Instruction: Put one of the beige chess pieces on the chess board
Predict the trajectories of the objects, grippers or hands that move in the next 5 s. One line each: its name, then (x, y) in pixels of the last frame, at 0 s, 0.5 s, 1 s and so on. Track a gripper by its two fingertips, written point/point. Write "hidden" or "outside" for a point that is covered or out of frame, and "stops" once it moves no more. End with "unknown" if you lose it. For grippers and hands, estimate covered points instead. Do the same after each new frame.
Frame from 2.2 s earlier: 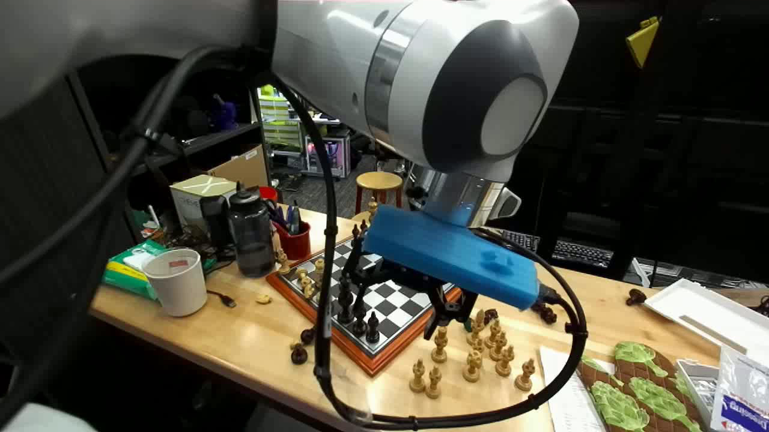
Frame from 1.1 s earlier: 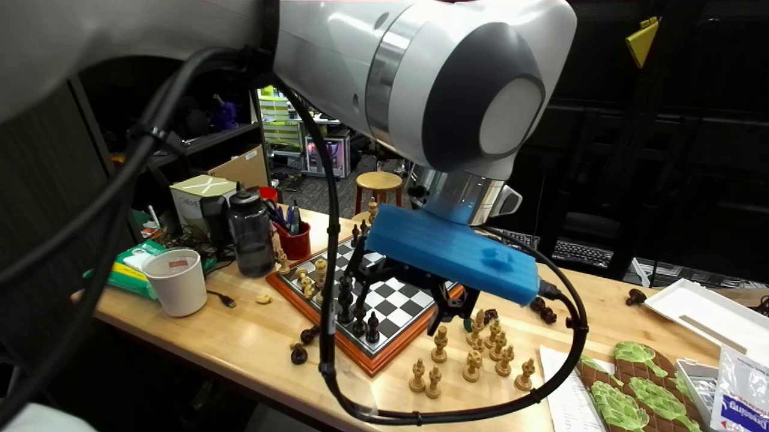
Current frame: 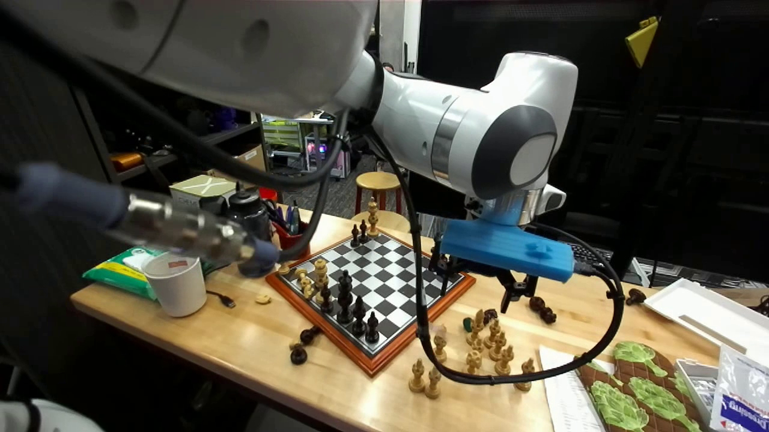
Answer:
beige chess piece: (476, 352) (476, 352) (476, 352) (476, 352) (476, 352) (471, 349) (456, 343) stops
gripper: (500, 310)/(446, 295) (496, 311)/(443, 298) (483, 327)/(435, 314) (481, 338)/(434, 325) (475, 337)/(440, 326) (459, 335)/(452, 333) (453, 338)/(452, 338) (462, 329)/(443, 324) (474, 320)/(432, 311) (470, 335)/(425, 322) (453, 340)/(429, 333)

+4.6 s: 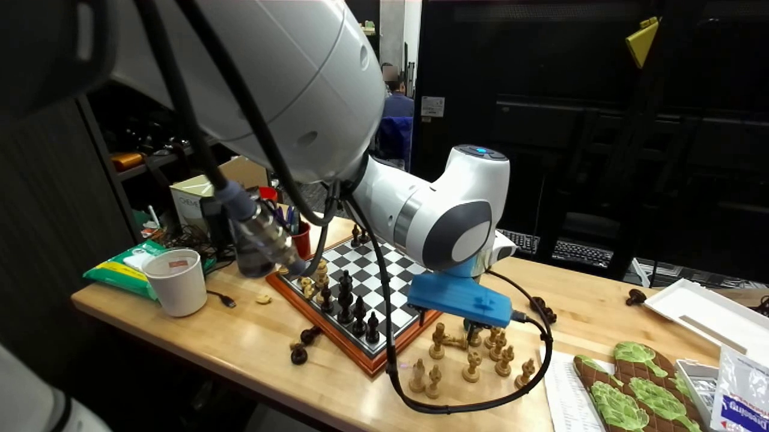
beige chess piece: (437, 342) (436, 341) (429, 331) (415, 307) (403, 297) (393, 302) (388, 309) (385, 313) stops
gripper: (467, 337)/(424, 325) (449, 339)/(431, 334) (436, 328)/(427, 326) (418, 297)/(408, 297) (408, 286)/(399, 285) (400, 295)/(391, 294) (395, 304)/(386, 303) (391, 307)/(382, 306) (394, 306)/(385, 306) (398, 308)/(384, 308) (410, 305)/(374, 304)

